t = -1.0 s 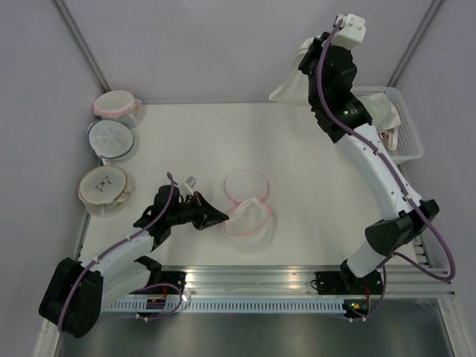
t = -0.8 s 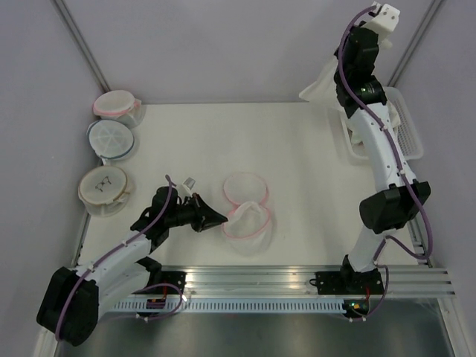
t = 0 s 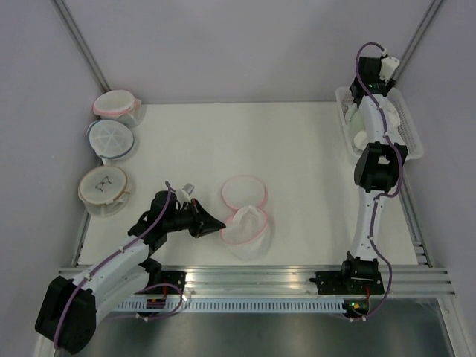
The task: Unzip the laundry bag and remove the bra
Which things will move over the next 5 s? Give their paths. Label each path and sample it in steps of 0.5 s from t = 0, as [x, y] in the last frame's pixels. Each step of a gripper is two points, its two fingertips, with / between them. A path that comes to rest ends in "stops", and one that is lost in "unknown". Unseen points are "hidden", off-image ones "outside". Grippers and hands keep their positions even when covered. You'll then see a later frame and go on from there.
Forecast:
white mesh laundry bag with pink zipper: [245, 217] [245, 217] [234, 199] [230, 191] [229, 193] [229, 192] [247, 198] [256, 195] [250, 210] [240, 218] [238, 219]
robot's left gripper: [225, 226]/[225, 226] [225, 224]/[225, 224] [221, 175]/[221, 175] [223, 179]/[223, 179] [222, 181]/[222, 181] [217, 176]/[218, 175] [211, 166]/[214, 156] [198, 176]/[202, 166] [193, 182]/[198, 172] [191, 186]/[196, 176] [189, 199]/[195, 191]
robot's right gripper: [363, 89]/[379, 99] [321, 80]/[345, 89] [282, 173]/[304, 177] [266, 182]/[281, 189] [260, 180]/[269, 186] [270, 175]/[270, 175] [287, 165]/[287, 165] [261, 177]/[261, 177] [236, 221]/[250, 203] [233, 203]/[259, 193] [232, 204]/[257, 199]

